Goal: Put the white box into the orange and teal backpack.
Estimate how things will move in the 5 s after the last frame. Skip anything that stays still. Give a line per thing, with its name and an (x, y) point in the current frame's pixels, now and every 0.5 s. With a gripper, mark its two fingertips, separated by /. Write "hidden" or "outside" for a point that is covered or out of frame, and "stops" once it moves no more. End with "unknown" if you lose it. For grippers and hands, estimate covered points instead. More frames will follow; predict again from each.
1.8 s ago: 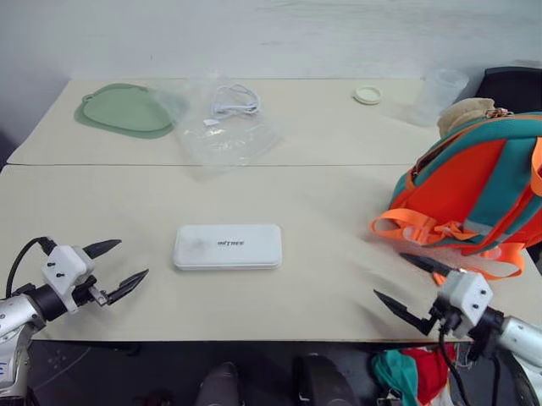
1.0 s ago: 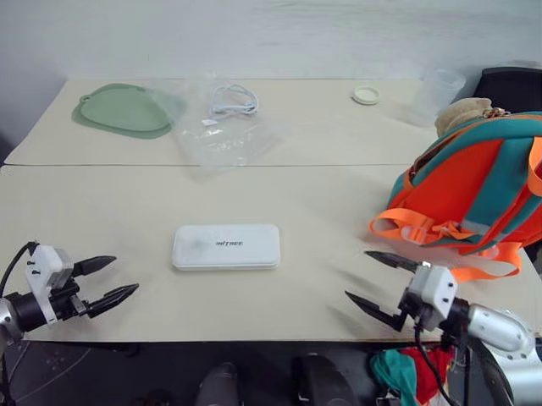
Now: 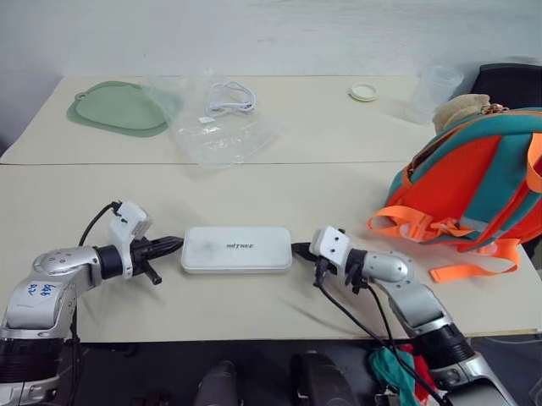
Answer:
white box: (237, 250) (271, 266) (281, 270) (273, 267) (268, 260) (217, 242) (203, 255) (186, 226) (176, 230) (168, 243) (177, 210)
orange and teal backpack: (484, 184) (484, 184) (484, 184) (484, 184) (484, 184) (484, 184) (484, 184) (467, 180) (419, 183) (362, 188) (327, 191)
beige plush zipper charm: (464, 120) (464, 120) (464, 120) (464, 120) (464, 120) (464, 120) (464, 120) (465, 114) (388, 130) (293, 152) (232, 158)
left gripper: (183, 239)/(184, 243) (216, 256)/(216, 260) (217, 255)/(213, 258) (241, 260)/(232, 262) (256, 258)/(249, 261) (205, 247)/(201, 252) (191, 263)/(188, 267) (175, 233)/(173, 239) (164, 238)/(163, 244) (155, 252)/(154, 258) (162, 226)/(161, 232)
right gripper: (290, 244)/(290, 248) (327, 264)/(327, 267) (344, 270)/(344, 273) (329, 264)/(329, 267) (323, 262)/(323, 266) (456, 255)/(428, 278) (467, 225)/(462, 223) (399, 187)/(395, 194) (358, 198)/(356, 209) (324, 221)/(325, 234) (305, 236)/(306, 250)

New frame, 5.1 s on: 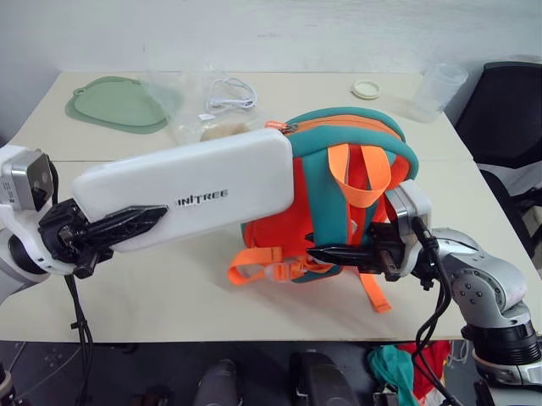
white box: (184, 189) (172, 174) (146, 169) (153, 192) (183, 197) (224, 200) (256, 178) (332, 186) (362, 195) hidden hidden
orange and teal backpack: (326, 191) (325, 196) (326, 199) (326, 200) (332, 200) (341, 202) (344, 206) (351, 207) (361, 205) stops
beige plush zipper charm: (230, 155) (259, 138) (263, 140) (259, 144) (264, 143) (262, 159) (270, 132) (279, 134) (304, 144) (267, 168) (279, 173)
left gripper: (169, 208)/(168, 215) (161, 189)/(160, 196) (134, 184)/(134, 191) (140, 206)/(140, 212) (170, 210)/(169, 212) (205, 215)/(202, 206) (232, 190)/(229, 183) (294, 201)/(294, 188) (311, 212)/(313, 194) (240, 224)/(242, 185) (277, 189)/(273, 147)
right gripper: (305, 237)/(306, 250) (305, 242)/(306, 255) (306, 244)/(307, 258) (307, 244)/(307, 257) (307, 244)/(307, 257) (306, 246)/(307, 260) (306, 252)/(308, 266) (307, 257)/(309, 270) stops

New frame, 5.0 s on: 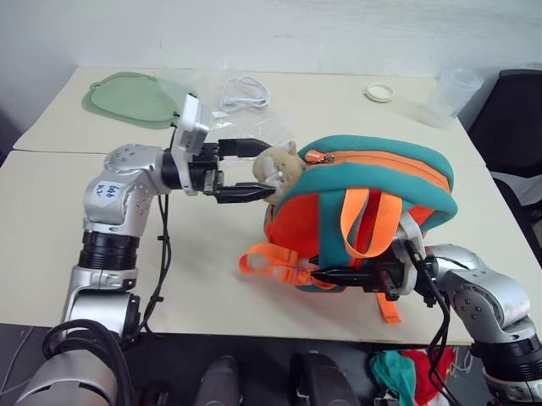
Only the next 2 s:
orange and teal backpack: (357, 207) (355, 210) (350, 200) stops
beige plush zipper charm: (279, 173) (260, 173) (233, 190) (231, 226) (241, 225)
left gripper: (277, 189)/(273, 147) (256, 175)/(251, 156) (231, 189)/(226, 176) (230, 227)/(225, 210) (172, 270)/(161, 242)
right gripper: (308, 260)/(310, 273) (309, 261)/(311, 275) (306, 240)/(306, 251) (310, 227)/(308, 243) (387, 251)/(381, 289)

